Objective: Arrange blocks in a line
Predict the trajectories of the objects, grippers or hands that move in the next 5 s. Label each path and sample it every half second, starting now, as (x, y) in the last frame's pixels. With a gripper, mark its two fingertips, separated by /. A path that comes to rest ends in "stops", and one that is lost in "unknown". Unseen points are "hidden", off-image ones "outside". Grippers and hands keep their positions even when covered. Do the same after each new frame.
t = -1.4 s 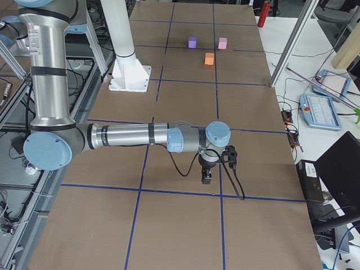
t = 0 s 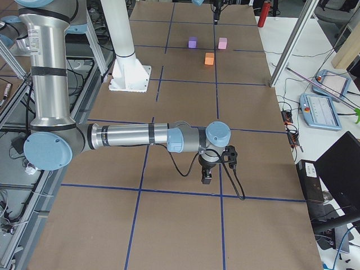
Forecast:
orange block: (209, 59) (209, 59) (209, 59) (209, 59) (208, 54) (207, 48) (206, 43) stops
right gripper: (216, 25)/(216, 20) (214, 43)/(214, 38) (212, 58)/(212, 52) (210, 62)/(210, 56) (208, 57)/(209, 52) (207, 51)/(208, 47) (206, 46)/(207, 41) (212, 33)/(213, 28) outside outside outside

